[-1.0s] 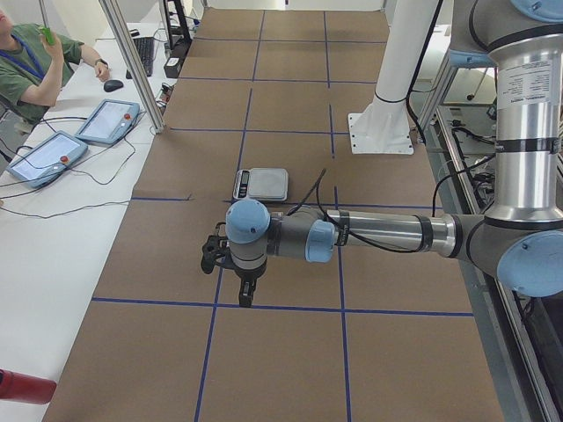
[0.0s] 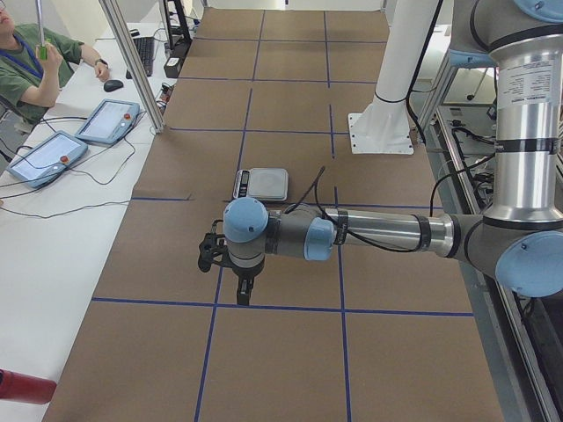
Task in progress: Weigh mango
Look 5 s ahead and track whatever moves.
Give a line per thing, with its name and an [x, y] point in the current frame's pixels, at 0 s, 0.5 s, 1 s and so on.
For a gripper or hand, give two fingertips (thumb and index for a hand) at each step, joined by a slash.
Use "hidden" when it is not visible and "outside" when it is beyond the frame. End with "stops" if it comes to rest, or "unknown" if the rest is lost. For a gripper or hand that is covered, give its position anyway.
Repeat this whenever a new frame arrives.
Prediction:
yellow mango: hidden hidden [278, 230] [278, 230] [278, 230] [274, 217] [268, 195] [264, 183] [260, 176] stops
metal rod with green handle: [40, 29] [42, 29] [43, 28] [44, 28] [47, 27] [48, 27] [50, 27] [50, 29] [50, 33] [53, 37] [57, 41]
black robot gripper: [243, 305]/[245, 297] [252, 278]/[253, 270] [261, 251]/[262, 244] [269, 239]/[270, 231] [276, 242]/[276, 230] [274, 228]/[275, 215] [267, 204]/[268, 192] [261, 191]/[262, 180] [256, 184]/[257, 173] [251, 180]/[251, 170] [245, 176]/[245, 169]
human hand on the left: [39, 48]/[47, 43] [38, 49]/[46, 43] [37, 50]/[44, 44] [38, 50]/[45, 44] [40, 51]/[47, 45] [41, 52]/[49, 46] [43, 52]/[51, 47] [44, 54]/[53, 50] [45, 56]/[55, 54] [47, 62]/[58, 60] [50, 68]/[62, 67]

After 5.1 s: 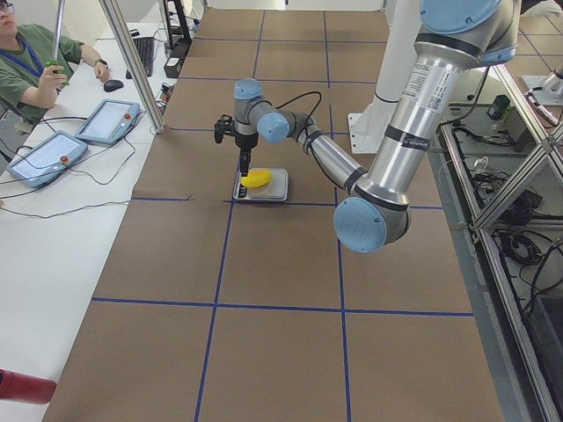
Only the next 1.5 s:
metal rod with green handle: [57, 42] [53, 41] [50, 40] [46, 40]
black robot gripper: [244, 176]/[245, 169] [236, 222]/[237, 214] [228, 268]/[230, 260] [220, 314]/[223, 305]
human hand on the left: [50, 69]/[62, 68] [46, 66]/[58, 64] [41, 62]/[53, 61] [37, 59]/[48, 57]

